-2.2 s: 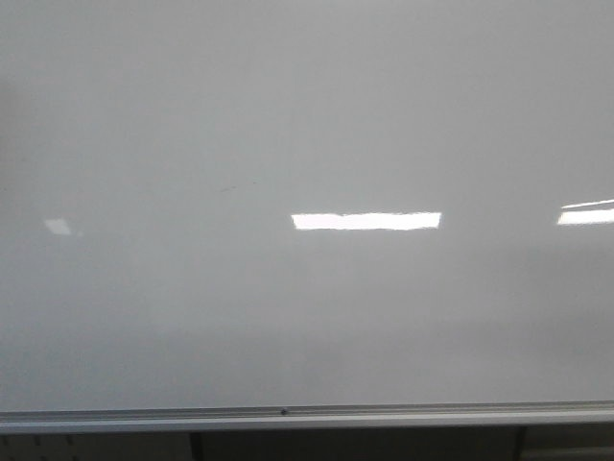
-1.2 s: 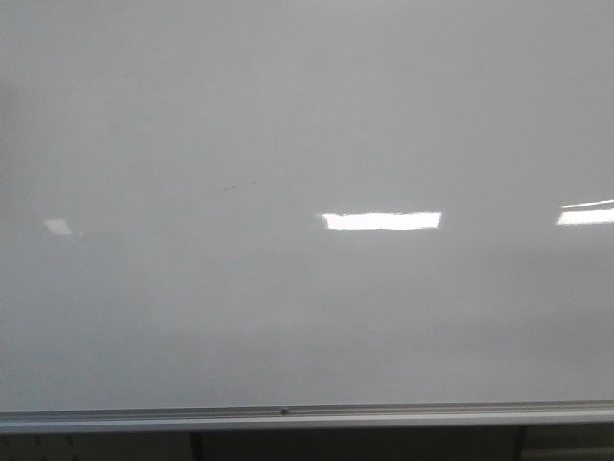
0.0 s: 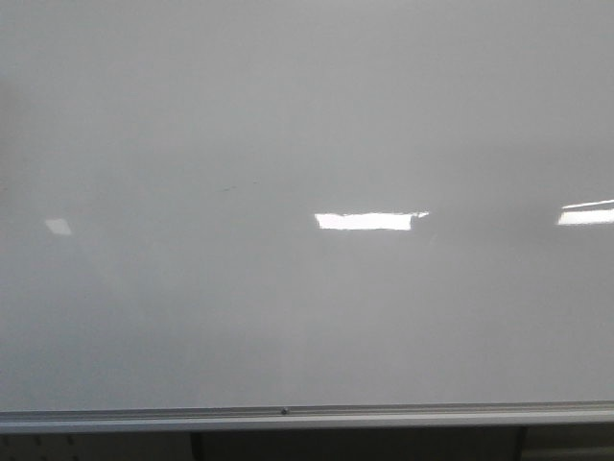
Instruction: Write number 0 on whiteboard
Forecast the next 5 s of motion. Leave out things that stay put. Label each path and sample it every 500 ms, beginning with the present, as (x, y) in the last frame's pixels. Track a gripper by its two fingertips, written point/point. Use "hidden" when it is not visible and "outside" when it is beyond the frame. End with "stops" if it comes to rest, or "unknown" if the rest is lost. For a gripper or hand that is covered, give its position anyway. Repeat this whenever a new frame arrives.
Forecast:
black-tipped whiteboard marker wrapped in tape: hidden hidden hidden hidden hidden hidden (0, 119) (189, 152) (236, 142) stops
left gripper: outside outside outside outside (0, 177)/(3, 176) outside outside (182, 220)/(178, 202) (207, 247)/(219, 218) stops
right gripper: outside outside outside outside outside outside outside outside outside (365, 0)/(382, 51) (279, 26)/(305, 83)

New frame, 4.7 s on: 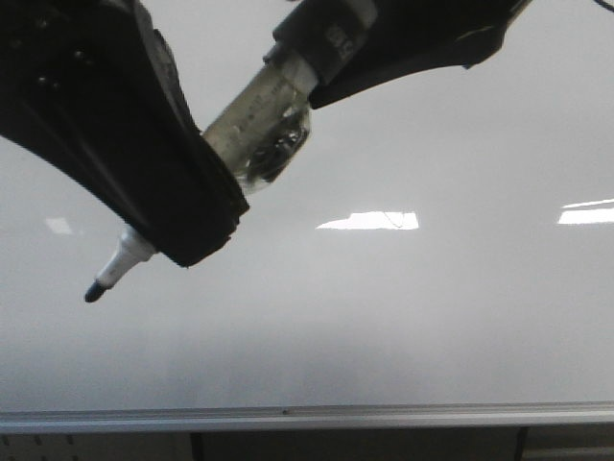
black-tipped whiteboard marker wrapped in tape: (239, 140) (233, 142) (346, 144) (460, 146) (527, 64) (473, 7) (444, 17) (448, 54) (478, 32) (467, 5) (457, 7)
left gripper: (208, 247)/(222, 218) (203, 248)/(217, 220) (216, 239)/(231, 209) (228, 230)/(246, 197) (236, 225)/(255, 190) (236, 225)/(255, 191) (236, 226)/(255, 191) (236, 226)/(255, 191) (236, 226)/(255, 191) (236, 226)/(255, 191) (242, 222)/(261, 186)
right gripper: (293, 0)/(309, 85) (269, 46)/(301, 82) (367, 66)/(399, 89) (467, 85)/(496, 96) outside outside outside (435, 12)/(461, 7) outside outside outside

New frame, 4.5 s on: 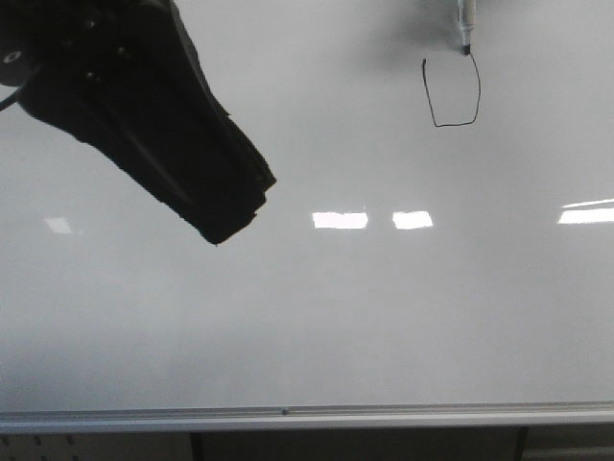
black-tipped whiteboard marker wrapped in tape: (466, 4) (456, 7) (446, 10) (442, 35) (430, 77) (365, 53) (322, 53) (217, 122) (22, 89) hidden (0, 118)
left gripper: (236, 226)/(255, 191) (242, 222)/(261, 186) (248, 218)/(268, 180) (284, 172)/(284, 175) (362, 68)/(315, 158) (397, 37)/(343, 120) (395, 79)/(373, 127) (215, 205)/(209, 190) (19, 162)/(20, 148) outside (0, 158)/(0, 154)

